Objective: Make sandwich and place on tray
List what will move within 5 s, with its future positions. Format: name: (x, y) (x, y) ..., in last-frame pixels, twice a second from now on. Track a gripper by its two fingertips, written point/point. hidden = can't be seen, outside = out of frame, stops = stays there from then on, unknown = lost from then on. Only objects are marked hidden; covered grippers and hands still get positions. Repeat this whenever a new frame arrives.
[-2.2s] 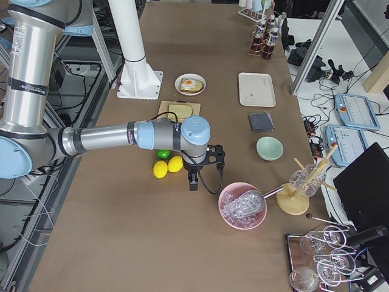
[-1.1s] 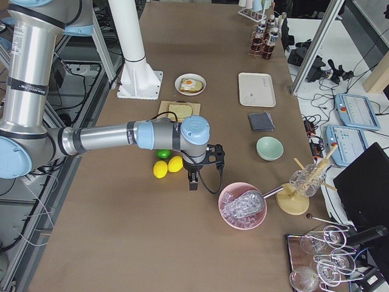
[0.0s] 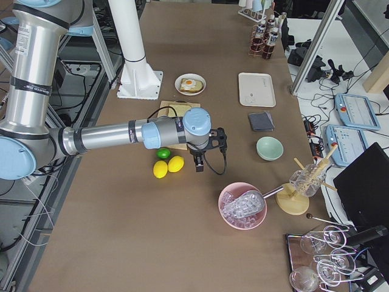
plain bread slice: (181, 111) (181, 111) (181, 111) (181, 111) (181, 111) (181, 111) (181, 111) (184, 103) (188, 95) (190, 87) (191, 83)
robot's right gripper: (196, 147)/(199, 167) (193, 125)/(194, 142) (185, 114)/(185, 128) (182, 107)/(181, 122) (180, 110)/(180, 122) (176, 113)/(176, 123) (175, 115)/(175, 123) (178, 117)/(178, 118) (187, 103)/(186, 104) (187, 87)/(187, 87) (181, 81)/(181, 82)

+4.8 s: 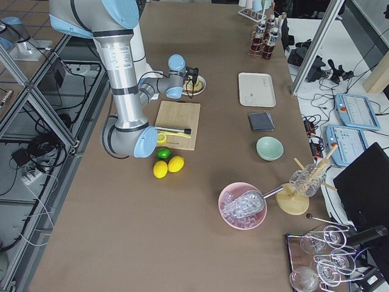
robot's left gripper: outside/(200, 1) outside/(200, 1) outside/(199, 1) outside/(199, 1) outside/(200, 1) outside/(200, 1) (204, 10)/(204, 12) (201, 32)/(201, 34) (194, 54)/(194, 57) (190, 62)/(190, 67) (193, 70)/(193, 75)
robot's right gripper: (183, 82)/(183, 83) (181, 82)/(181, 82) (182, 83)/(182, 83) (184, 83)/(184, 83) (185, 83)/(185, 84) (186, 81)/(185, 86) (193, 77)/(190, 90) (208, 81)/(205, 94) (216, 100)/(214, 115) (214, 127)/(213, 144) (208, 143)/(206, 161)

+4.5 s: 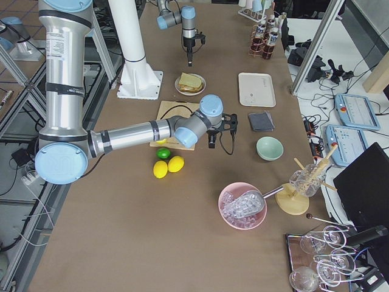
plain bread slice: (190, 81) (190, 81) (190, 81) (190, 81) (193, 81) (217, 78) (238, 78) (248, 81) (257, 84) stops
round white plate: (190, 85) (190, 85) (190, 85) (190, 85) (193, 84) (217, 82) (238, 81) (248, 84) (256, 87) stops
bread slice with fried egg: (191, 85) (191, 85) (191, 85) (191, 85) (193, 85) (218, 83) (238, 82) (248, 86) (257, 88) stops
robot's left gripper: (190, 62)/(190, 67) (193, 70)/(193, 75) (192, 75)/(192, 77) (190, 76)/(190, 78) (191, 76)/(191, 77) (209, 70)/(209, 71) (239, 73)/(239, 73) (251, 76)/(251, 76) (250, 77)/(252, 78) (249, 71)/(252, 73) (241, 48)/(243, 50)
robot's right gripper: (214, 127)/(213, 144) (208, 143)/(206, 161) (206, 146)/(204, 164) stops

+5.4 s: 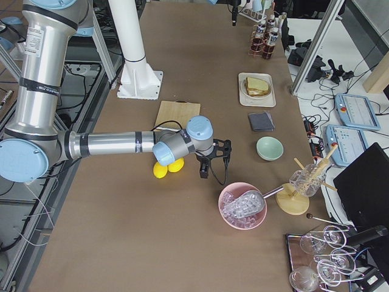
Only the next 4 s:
robot's left gripper: (235, 24)/(234, 27) (224, 6)/(222, 9) outside/(214, 1) outside/(210, 0) outside outside stops
robot's right gripper: (208, 156)/(206, 175) (205, 175)/(205, 196) (200, 186)/(200, 208) (198, 187)/(197, 209) (196, 187)/(195, 209) (198, 186)/(196, 208) (195, 188)/(194, 211) (197, 187)/(196, 210) (199, 183)/(199, 205)

